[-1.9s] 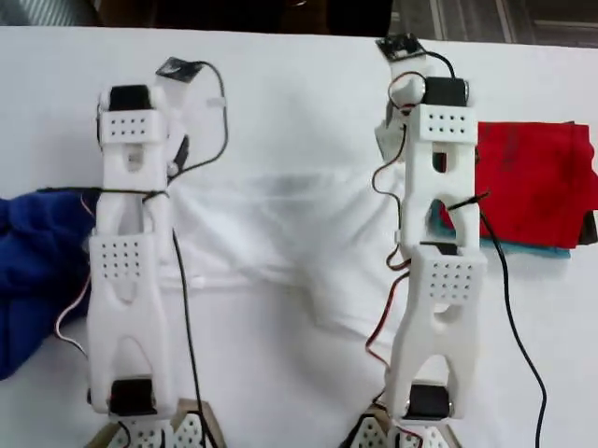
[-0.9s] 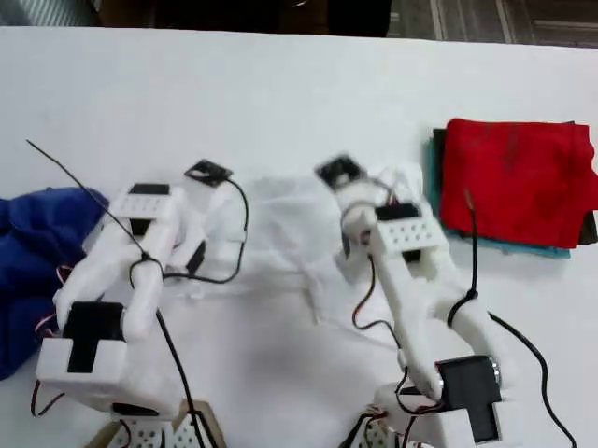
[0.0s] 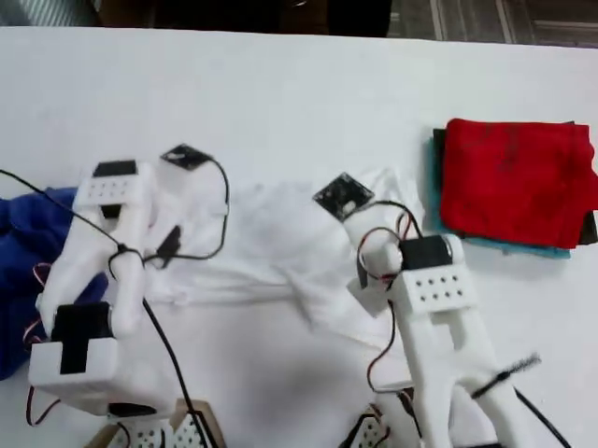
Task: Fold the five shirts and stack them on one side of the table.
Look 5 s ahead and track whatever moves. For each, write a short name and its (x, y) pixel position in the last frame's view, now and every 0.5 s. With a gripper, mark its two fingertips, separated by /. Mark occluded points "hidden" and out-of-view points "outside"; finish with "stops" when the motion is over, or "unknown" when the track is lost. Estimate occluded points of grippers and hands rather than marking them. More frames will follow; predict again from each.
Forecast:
white shirt: (283, 250) (283, 250) (283, 250) (283, 250) (281, 250) (275, 243) (269, 237) stops
left gripper: (158, 265)/(142, 246) (137, 239)/(125, 225) (130, 235)/(118, 222) (129, 240)/(117, 224) (129, 241)/(117, 224) (134, 247)/(122, 230) (147, 257)/(134, 241) (158, 260)/(147, 249) (170, 263)/(160, 257) stops
right gripper: (370, 306)/(381, 299) (358, 345)/(369, 338) (355, 357)/(366, 351) (348, 346)/(362, 343) (349, 325)/(358, 322) (350, 273)/(359, 270) (349, 232)/(358, 229) (352, 221)/(362, 217) (355, 209)/(366, 204) (358, 235)/(368, 229) (374, 204)/(383, 200)

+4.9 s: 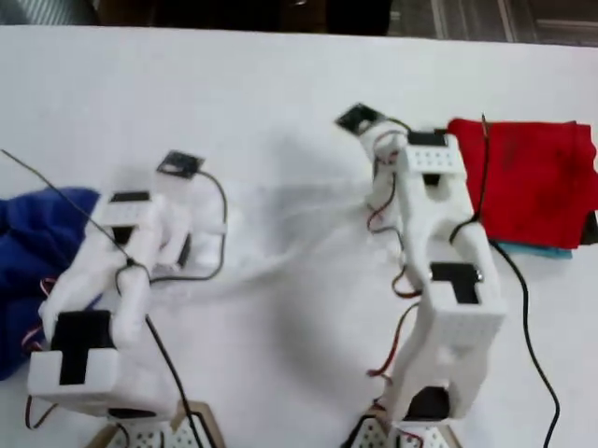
left gripper: (172, 263)/(163, 259) (172, 263)/(163, 259) (172, 263)/(163, 259) (171, 262)/(161, 257) (158, 238)/(147, 233) (147, 213)/(136, 211) (136, 209)/(121, 207) (150, 227)/(118, 219) (154, 236)/(122, 225) (156, 242)/(130, 229) (155, 246)/(135, 232)
right gripper: (379, 203)/(389, 199) (350, 207)/(361, 203) (314, 225)/(323, 219) (309, 223)/(320, 216) (357, 214)/(368, 208) (365, 227)/(377, 222) (382, 233)/(393, 229) (412, 236)/(423, 235) (418, 239)/(430, 239) (417, 241)/(428, 241) (416, 243)/(427, 243)

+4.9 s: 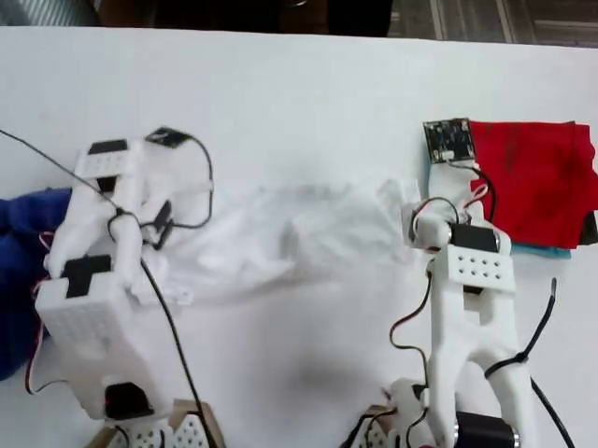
white shirt: (267, 236) (263, 237) (261, 238) (258, 239) (265, 236) (299, 229) (326, 227) (331, 230) stops
left gripper: (157, 246)/(136, 231) (149, 244)/(127, 233) (149, 248)/(118, 234) (144, 249)/(120, 237) (166, 228)/(155, 221) (253, 209)/(245, 202) (333, 217)/(325, 208) (363, 236)/(348, 219) (335, 206)/(316, 186) (205, 146)/(190, 135) (118, 195)/(105, 193)
right gripper: (416, 243)/(427, 243) (416, 243)/(427, 243) (417, 243)/(428, 243) (419, 243)/(430, 243) (450, 237)/(462, 239) (496, 237)/(506, 242) (516, 241)/(526, 248) (519, 243)/(528, 249) (519, 243)/(528, 249) (467, 241)/(478, 245) (333, 199)/(344, 196)

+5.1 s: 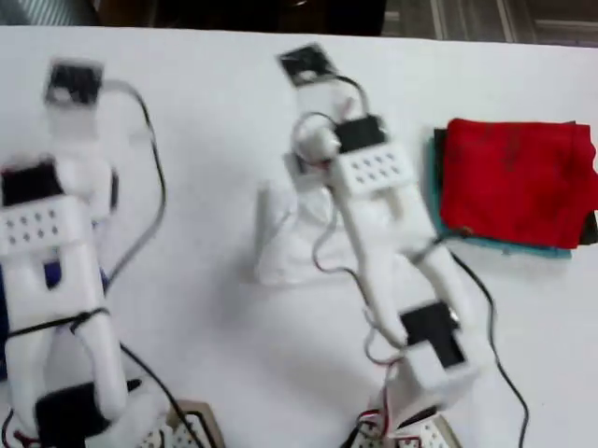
white shirt: (331, 232) (331, 232) (331, 234) (331, 234) (331, 234) (331, 237) (332, 244) (334, 247) (334, 247) (334, 247) (339, 235)
left gripper: (107, 209)/(93, 209) (136, 271)/(125, 271) stops
right gripper: (305, 189)/(316, 184) (275, 198)/(285, 192) (316, 224)/(316, 207) (303, 222)/(306, 208) (290, 221)/(297, 209) (311, 245)/(313, 227) (335, 259)/(338, 242) (338, 223)/(350, 217) (372, 206)/(384, 203) (385, 200)/(395, 197) (389, 181)/(399, 178)

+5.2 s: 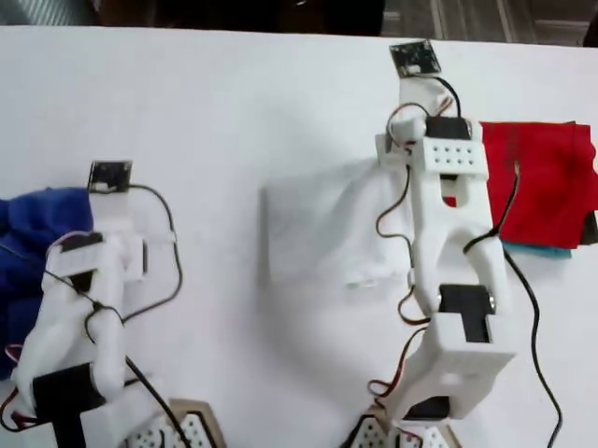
left gripper: (137, 271)/(126, 271) (138, 271)/(127, 271) (138, 271)/(127, 271) (138, 271)/(127, 271) (138, 271)/(127, 271) (138, 271)/(127, 271) (148, 247)/(136, 246) (179, 209)/(167, 206) (219, 203)/(208, 200) (259, 197)/(249, 193) (276, 185)/(266, 181)
right gripper: (392, 168)/(402, 166) (385, 180)/(396, 178) (378, 193)/(389, 190) (398, 208)/(409, 207) (396, 197)/(407, 196) (390, 191)/(401, 189) (397, 203)/(409, 201) (394, 213)/(405, 212) (398, 233)/(409, 232) (401, 253)/(412, 253) (418, 238)/(430, 239)

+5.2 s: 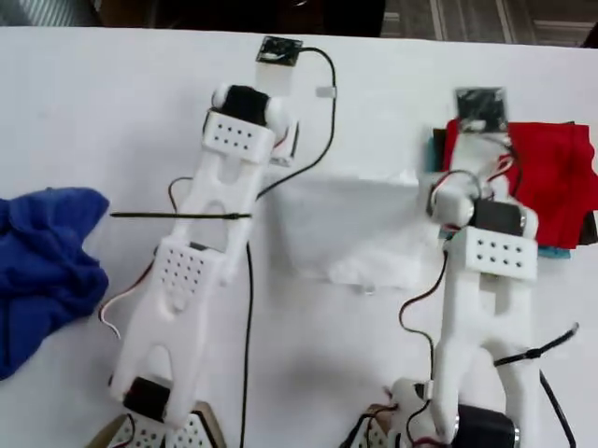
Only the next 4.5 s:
white shirt: (349, 231) (341, 234) (341, 234) (340, 234) (339, 235) (339, 234) (339, 232) (339, 233) (336, 232) (333, 231)
left gripper: (277, 177)/(267, 174) (280, 186)/(268, 182) (266, 204)/(253, 197) (279, 243)/(268, 236) (287, 275)/(278, 268) (282, 279)/(274, 273) (282, 266)/(273, 260) (286, 263)/(277, 257) (285, 269)/(276, 263) (277, 267)/(268, 261)
right gripper: (431, 220)/(442, 221) (431, 202)/(442, 203) (411, 189)/(423, 190) (400, 192)/(411, 192) (389, 198)/(400, 198) (385, 196)/(396, 196) (389, 181)/(400, 181) (385, 178)/(397, 177) (376, 184)/(387, 182) (372, 189)/(383, 187)

